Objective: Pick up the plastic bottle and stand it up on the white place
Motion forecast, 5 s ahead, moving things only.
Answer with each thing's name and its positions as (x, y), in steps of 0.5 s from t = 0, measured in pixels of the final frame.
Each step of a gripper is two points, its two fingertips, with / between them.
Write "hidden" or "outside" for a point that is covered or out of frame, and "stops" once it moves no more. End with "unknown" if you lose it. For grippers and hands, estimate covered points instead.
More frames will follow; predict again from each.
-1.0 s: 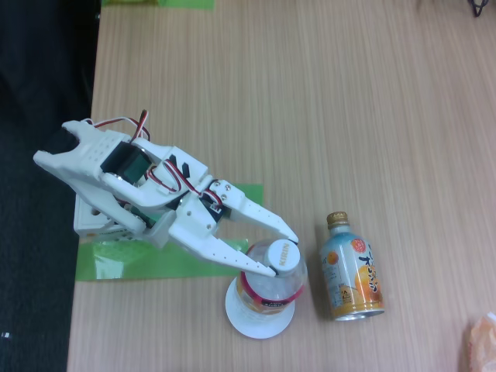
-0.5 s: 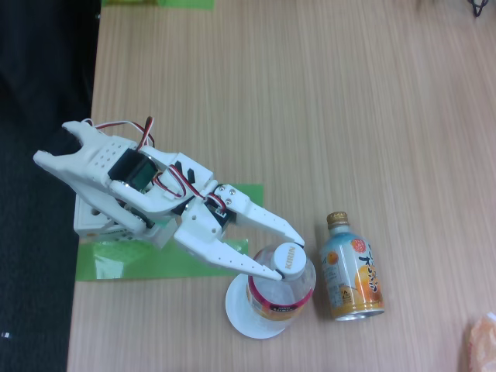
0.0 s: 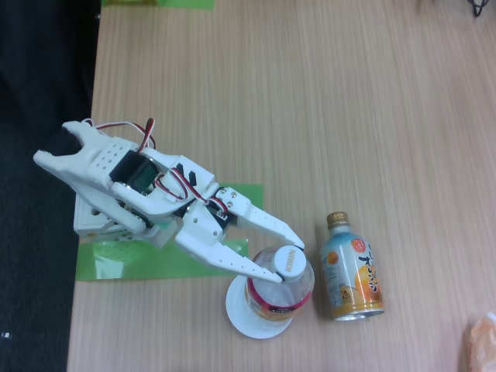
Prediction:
clear plastic bottle with white cap: (280, 283) (276, 289) (276, 288) (277, 287) (276, 285) (272, 281) (273, 282) (277, 285) (277, 285) (277, 285) (273, 291)
gripper: (286, 278)/(298, 258) (281, 286)/(294, 266) (279, 288)/(293, 268) (280, 287)/(294, 267) (278, 284)/(292, 264) (272, 283)/(286, 263) (272, 283)/(285, 263) (274, 281)/(288, 261) (275, 284)/(289, 263) (276, 285)/(289, 265) (267, 298)/(282, 278)

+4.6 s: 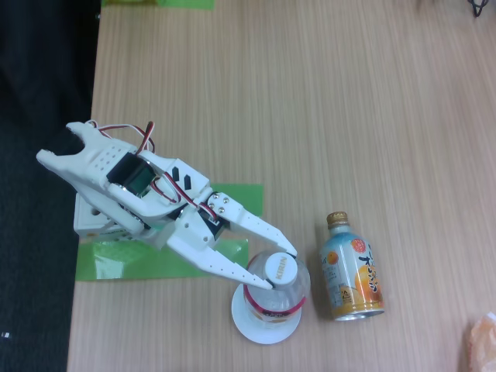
clear plastic bottle with white cap: (277, 285) (272, 292) (269, 296) (274, 291) (277, 287) stops
gripper: (276, 286)/(289, 266) (266, 298)/(281, 279) (265, 298)/(281, 279) (273, 291)/(290, 267) (273, 291)/(296, 260) (272, 291)/(303, 248) (264, 301)/(298, 259) (246, 260)/(280, 205) (198, 140)/(184, 70) (235, 110)/(201, 52) (207, 106)/(165, 74)

